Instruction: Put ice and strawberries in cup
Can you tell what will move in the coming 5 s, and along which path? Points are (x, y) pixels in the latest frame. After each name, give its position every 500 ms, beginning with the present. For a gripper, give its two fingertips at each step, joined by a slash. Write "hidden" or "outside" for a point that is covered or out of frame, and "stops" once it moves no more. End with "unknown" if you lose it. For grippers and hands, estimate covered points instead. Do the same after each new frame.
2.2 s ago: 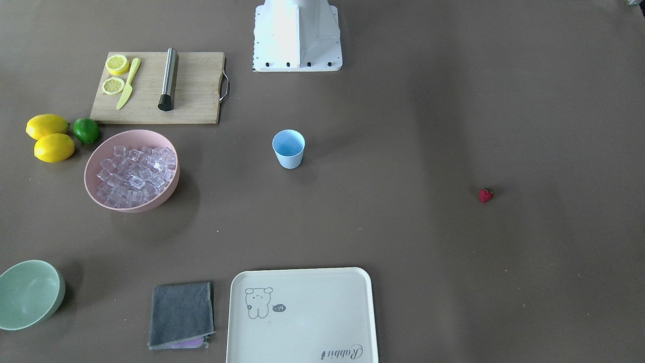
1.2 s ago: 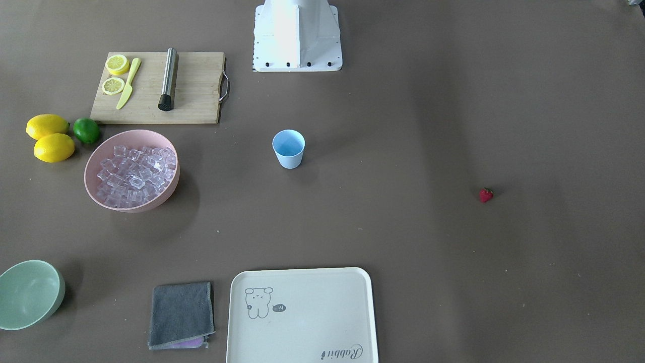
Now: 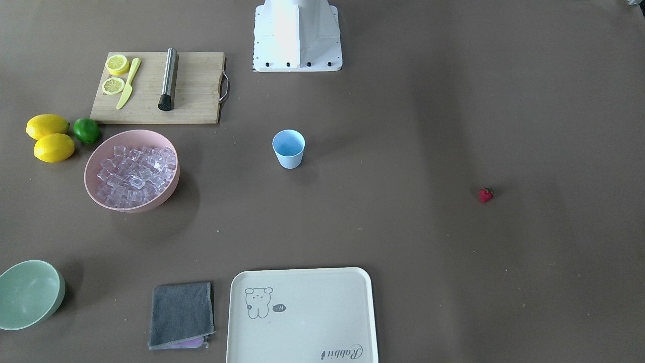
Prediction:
robot's right gripper: outside outside outside (56, 137)/(17, 142) (116, 148)/(83, 150) (135, 153)/(106, 155) (136, 155)/(120, 155) (139, 154)/(121, 154) (142, 154)/(124, 153) stops

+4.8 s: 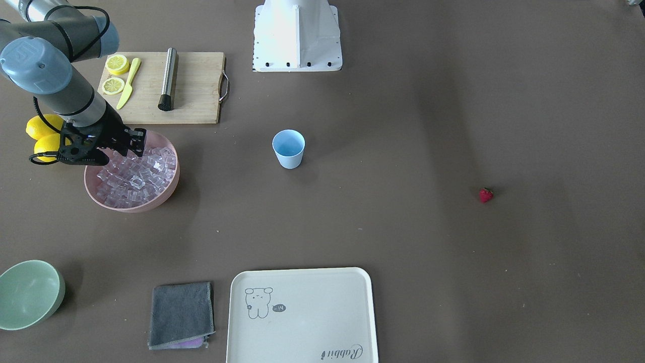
clear ice cube: (134, 154) (133, 155) (136, 156) (164, 153) (193, 149) (220, 146) (242, 143) (263, 140) (282, 137) hidden hidden
robot's right gripper: (142, 154)/(128, 154) (142, 155)/(128, 154) (142, 155)/(129, 155) (142, 154)/(133, 153) (157, 151)/(148, 151) (228, 146)/(219, 145) (269, 138)/(260, 137) (281, 140)/(272, 140) (292, 137)/(283, 136) (296, 139)/(276, 137) (244, 159)/(224, 157)

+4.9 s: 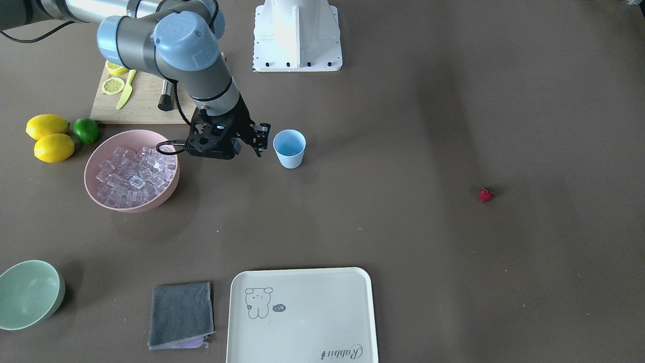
clear ice cube: (136, 183) (136, 183) (136, 183) (136, 183) (136, 183) (136, 183) (136, 183) (137, 183) (137, 182) (146, 175) (178, 158)
robot's right gripper: (262, 154)/(242, 152) (188, 168)/(166, 167) (150, 168)/(127, 167) (134, 174)/(110, 168) (135, 179)/(111, 169) (140, 183)/(119, 173) (146, 181)/(126, 172) (147, 183)/(129, 175) (147, 183)/(132, 176) (144, 178)/(135, 174) (181, 153)/(172, 150)

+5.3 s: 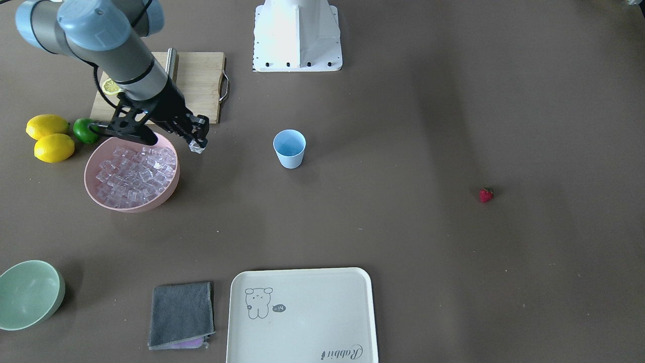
clear ice cube: (197, 147) (257, 130) (274, 130) (286, 131) hidden hidden hidden hidden hidden hidden hidden
robot's right gripper: (227, 139)/(217, 137) (266, 128)/(256, 128) (285, 127)/(275, 127) (295, 131)/(285, 131) (303, 135)/(276, 133) (292, 140)/(256, 138) (240, 138)/(200, 144) (224, 132)/(184, 142) (209, 133)/(173, 147) (168, 137)/(136, 157) (149, 143)/(121, 163)

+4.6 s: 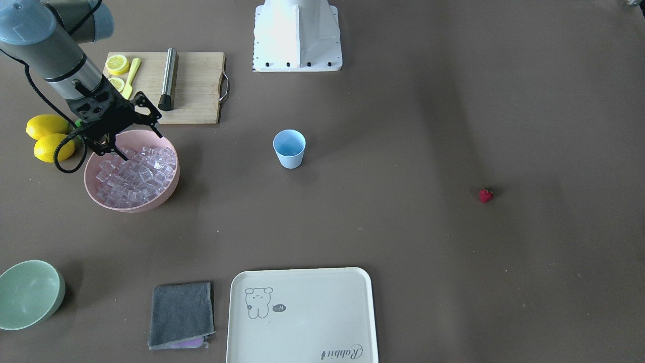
clear ice cube: (120, 152) (120, 152) (120, 152) (120, 152) (120, 152) (120, 153) (119, 154) (119, 154) (131, 151) (145, 147) (166, 143)
robot's right gripper: (162, 137)/(130, 158) (146, 144)/(118, 164) (141, 146)/(116, 164) (139, 148)/(116, 164) (135, 150)/(116, 164) (134, 152)/(117, 164) (133, 153)/(118, 164) (129, 153)/(116, 162) (125, 152)/(115, 160) (133, 149)/(122, 157) (185, 142)/(173, 146)

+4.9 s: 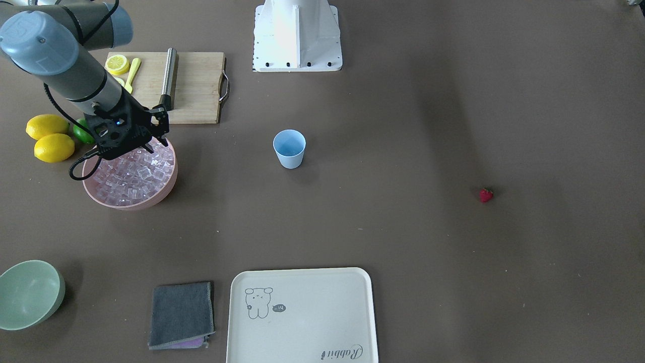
clear ice cube: (155, 144) (202, 137) (248, 129) (283, 126) (289, 134) (288, 139) (287, 145) (286, 151) stops
robot's left gripper: outside outside outside outside outside outside outside outside/(617, 94) (593, 144)/(557, 141) (534, 175)/(500, 174) (511, 191)/(479, 189)
robot's right gripper: (170, 144)/(158, 150) (236, 135)/(224, 138) (278, 127)/(266, 129) (298, 134)/(286, 135) (298, 141)/(286, 142) (304, 143)/(276, 145) (276, 142)/(239, 147) (210, 146)/(170, 152) (135, 149)/(92, 157) (90, 148)/(45, 158) (74, 147)/(28, 157)

